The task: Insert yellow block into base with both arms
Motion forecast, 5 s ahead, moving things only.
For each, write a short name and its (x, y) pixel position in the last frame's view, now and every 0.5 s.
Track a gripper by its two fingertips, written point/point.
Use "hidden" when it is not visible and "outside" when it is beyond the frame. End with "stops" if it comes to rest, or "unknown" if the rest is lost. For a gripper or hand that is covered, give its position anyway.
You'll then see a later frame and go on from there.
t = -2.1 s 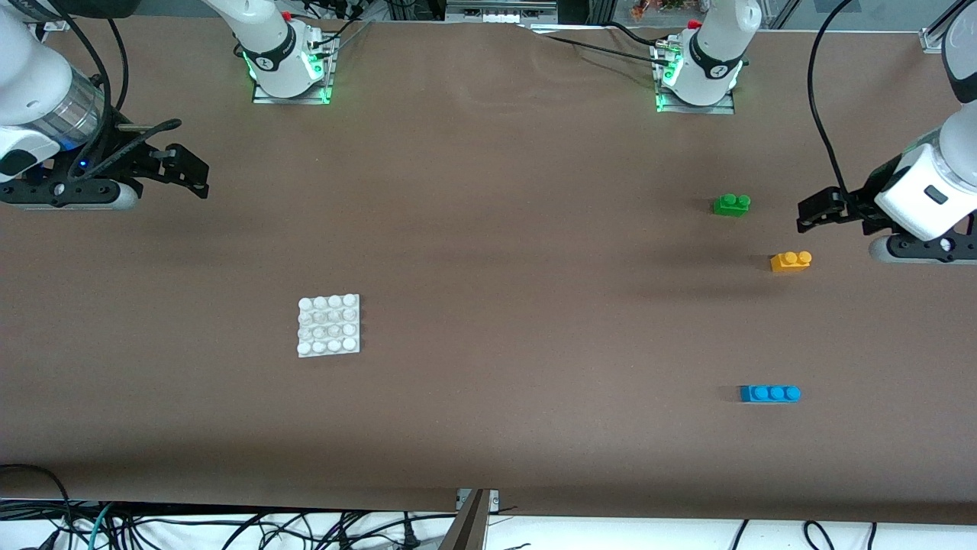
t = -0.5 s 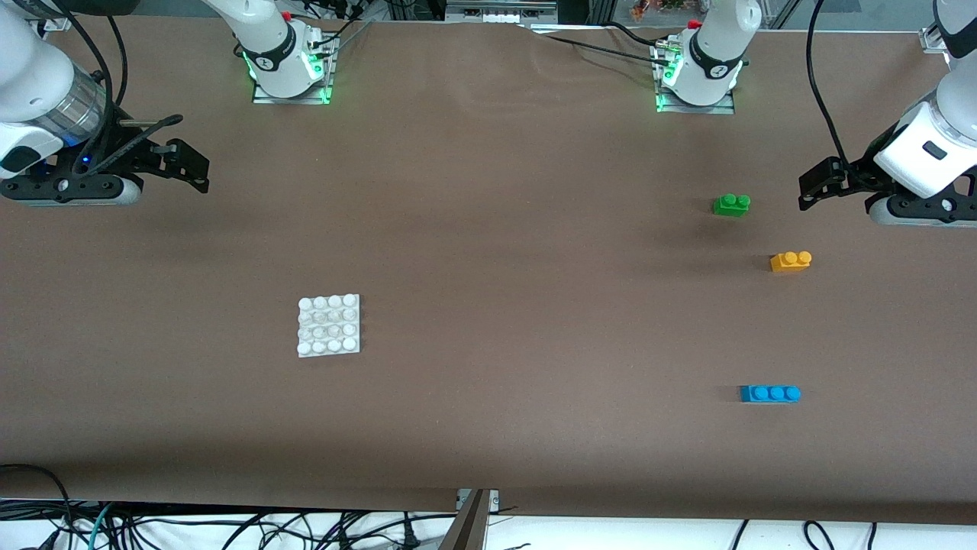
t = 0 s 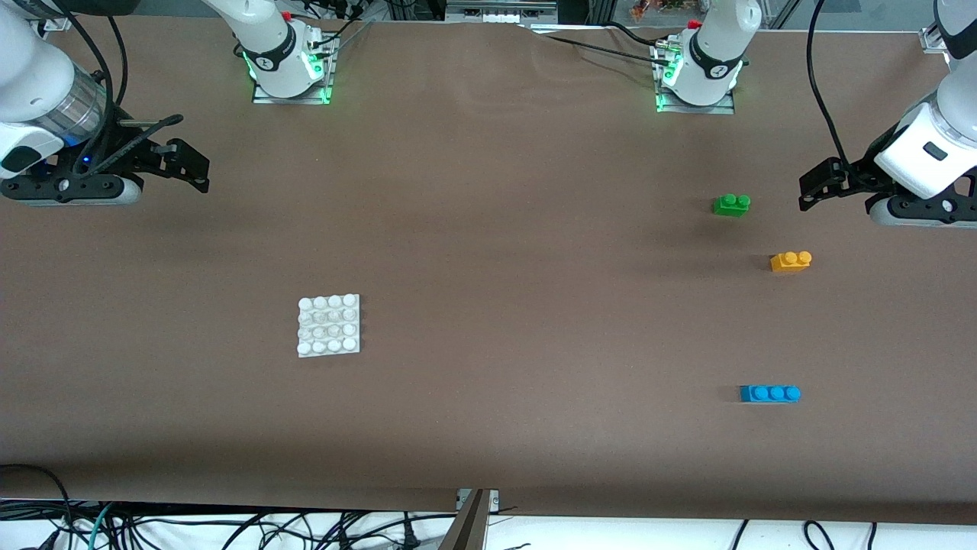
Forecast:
white studded base: (328, 325) (328, 325) (328, 325) (328, 325) (328, 325) (328, 325) (328, 325) (328, 325) (328, 325) (337, 327) (380, 318)
robot's right gripper: (144, 187)/(203, 187) (144, 187)/(203, 187) (147, 187)/(206, 187) (175, 211)/(229, 210) (224, 261)/(269, 260) (264, 290)/(303, 292) (286, 310)/(324, 312) (292, 320)/(329, 320) (298, 322)/(330, 321) (307, 325)/(335, 325) (346, 318)/(373, 319)

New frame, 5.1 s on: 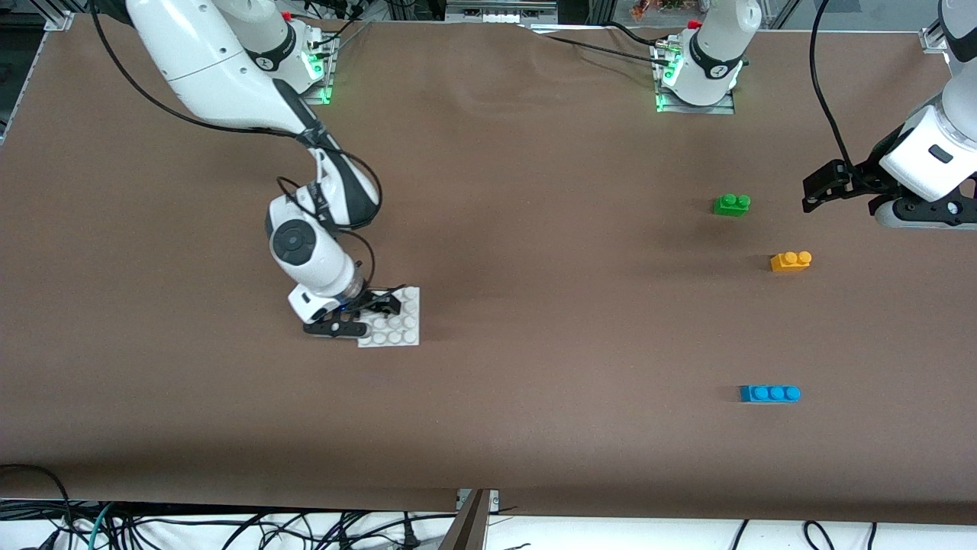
white studded base: (389, 316) (429, 309) (469, 302) (506, 294) (526, 286) stops
robot's left gripper: (806, 206)/(867, 208) (806, 206)/(867, 208) (806, 206)/(867, 208) (806, 206)/(867, 208) (806, 206)/(867, 208) (806, 206)/(867, 208) (808, 216)/(866, 216) (849, 249)/(900, 247) (823, 262)/(869, 261) (787, 259)/(828, 260) (787, 258)/(828, 260)
robot's right gripper: (360, 313)/(388, 314) (409, 304)/(437, 304) (448, 295)/(476, 296) (477, 288)/(505, 290) (499, 278)/(527, 280) (483, 291)/(523, 297) (351, 273)/(399, 279) (167, 167)/(223, 164) (146, 145)/(204, 142) (136, 146)/(195, 145) (130, 147)/(190, 146)

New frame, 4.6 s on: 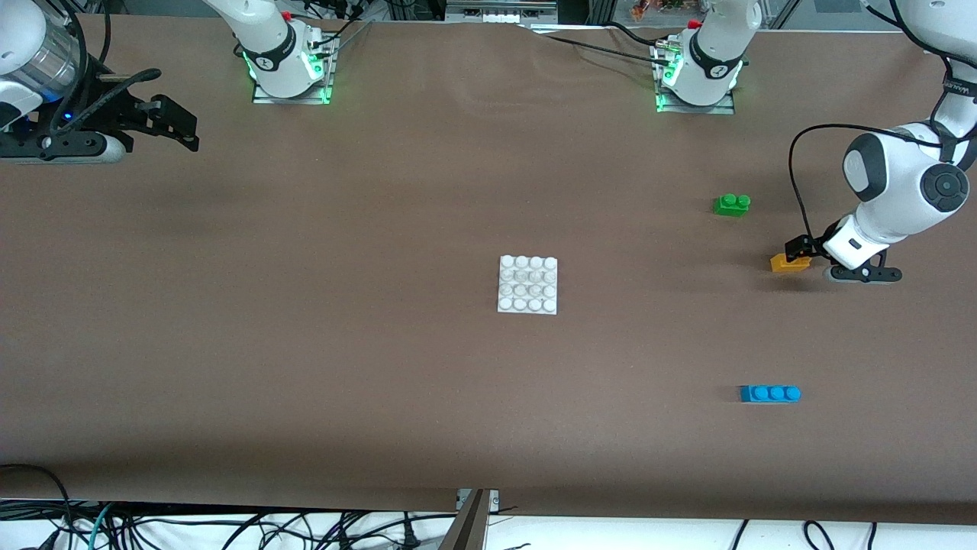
robot's left gripper: (790, 258)/(830, 259) (786, 258)/(826, 261) (786, 259)/(826, 261) (784, 260)/(824, 263) (782, 258)/(822, 261) (779, 259)/(817, 255) (779, 261)/(812, 248) stops

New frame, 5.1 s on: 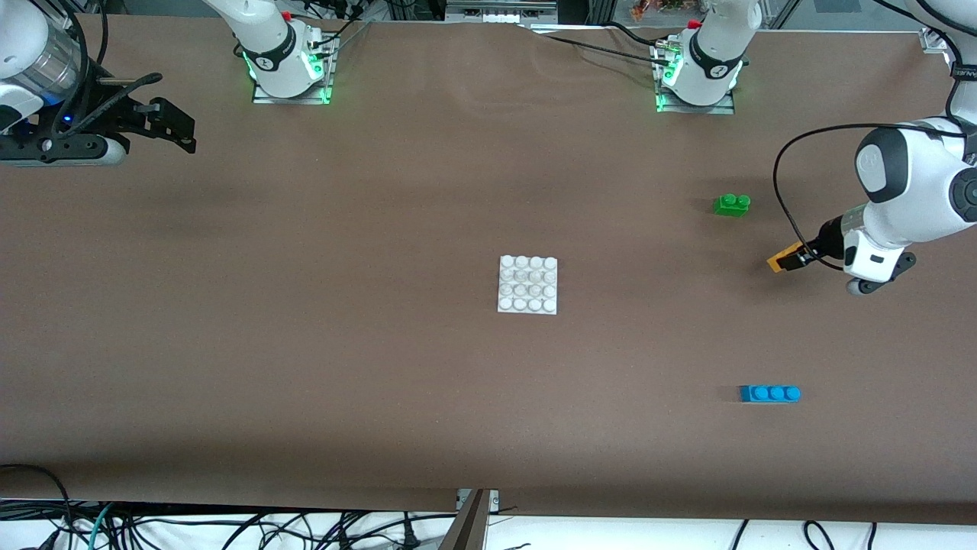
yellow block: (788, 258) (717, 261) (645, 264) hidden hidden hidden hidden hidden hidden hidden hidden
robot's left gripper: (780, 262)/(803, 248) (722, 261)/(752, 254) (633, 259)/(664, 261) (556, 267)/(587, 271) (519, 272)/(549, 273) stops
robot's right gripper: (131, 148)/(191, 148) (131, 150)/(191, 149) (121, 155)/(181, 156) (121, 164)/(180, 164) stops

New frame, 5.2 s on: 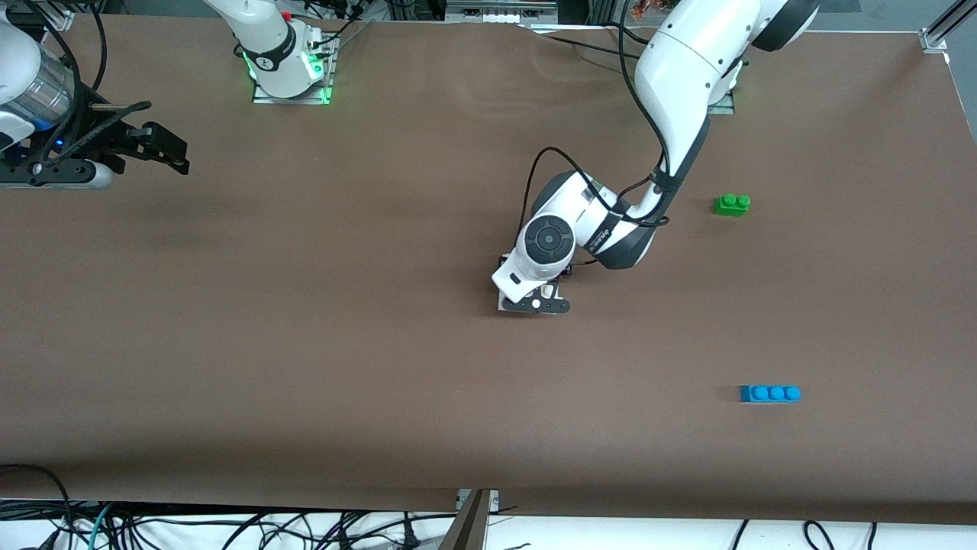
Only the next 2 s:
robot's left gripper: (512, 271)/(549, 273) (529, 276)/(573, 276) (648, 265)/(703, 262) (766, 239)/(825, 238) (789, 192)/(849, 195)

